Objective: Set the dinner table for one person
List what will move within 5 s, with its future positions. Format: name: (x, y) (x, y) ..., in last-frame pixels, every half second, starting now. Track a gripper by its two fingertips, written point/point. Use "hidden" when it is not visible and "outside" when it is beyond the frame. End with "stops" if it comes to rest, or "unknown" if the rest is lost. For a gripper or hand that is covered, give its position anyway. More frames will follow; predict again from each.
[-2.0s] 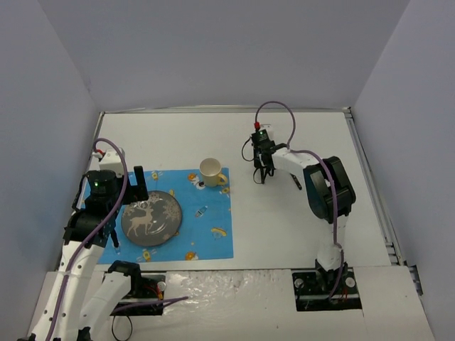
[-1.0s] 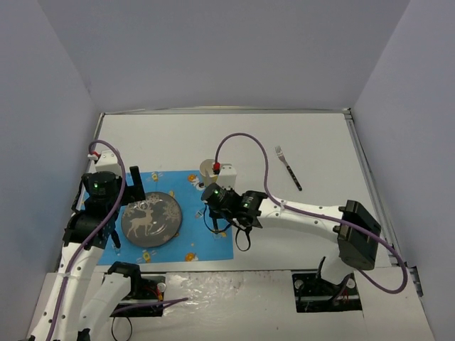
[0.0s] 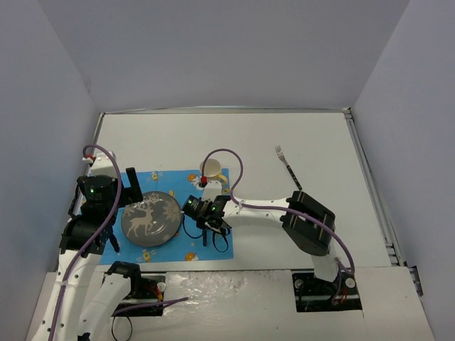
black-handled fork: (288, 168) (288, 168) (288, 168) (288, 168) (288, 168) (284, 171) (266, 188) (242, 210) stops
robot's left gripper: (107, 190)/(136, 185) (107, 190)/(136, 185) (107, 190)/(136, 185) (107, 190)/(136, 185) (107, 190)/(136, 185) (109, 190)/(138, 185) (121, 189)/(148, 184) (158, 181)/(184, 177) (206, 186)/(232, 185) (234, 203)/(255, 204) (239, 212)/(250, 213)
robot's right gripper: (204, 223)/(205, 223) (202, 224)/(204, 224) (198, 220)/(211, 220) (275, 157)/(295, 163) (288, 173)/(302, 176) (290, 176)/(293, 177) (262, 204)/(263, 204) (242, 222)/(244, 222) (257, 199)/(282, 202) (298, 185)/(324, 196) (301, 186)/(326, 197)

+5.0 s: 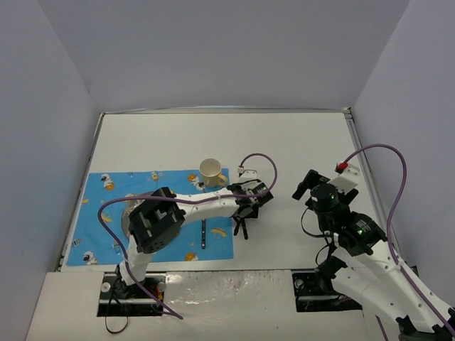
black-handled fork: (240, 211) (241, 211) (202, 188) (136, 186) (109, 200) (103, 202) (100, 206) (99, 212) (99, 219) stops
robot's left gripper: (239, 211)/(250, 212) (244, 212)/(245, 212) (226, 188)/(227, 188) (135, 186)/(136, 186) (109, 197)/(110, 197) (104, 200)/(105, 200) (104, 209)/(105, 209) (100, 215)/(101, 215) (101, 220)/(102, 220) (98, 220)/(102, 220) (81, 203)/(100, 203)
robot's right gripper: (300, 186)/(326, 197) (302, 186)/(327, 197) (303, 186)/(329, 196) (285, 183)/(311, 186) (273, 186)/(298, 184) stops

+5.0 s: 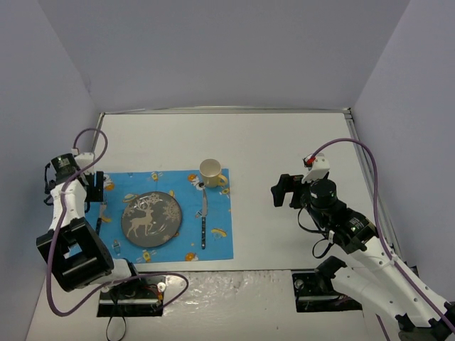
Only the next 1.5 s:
robot's left gripper: (78, 198)/(98, 198) (68, 159)/(100, 153) (37, 173)/(80, 164) (32, 196)/(76, 186)
robot's right gripper: (273, 189)/(298, 186) (283, 173)/(310, 171) (326, 161)/(359, 164) (352, 168)/(387, 173)

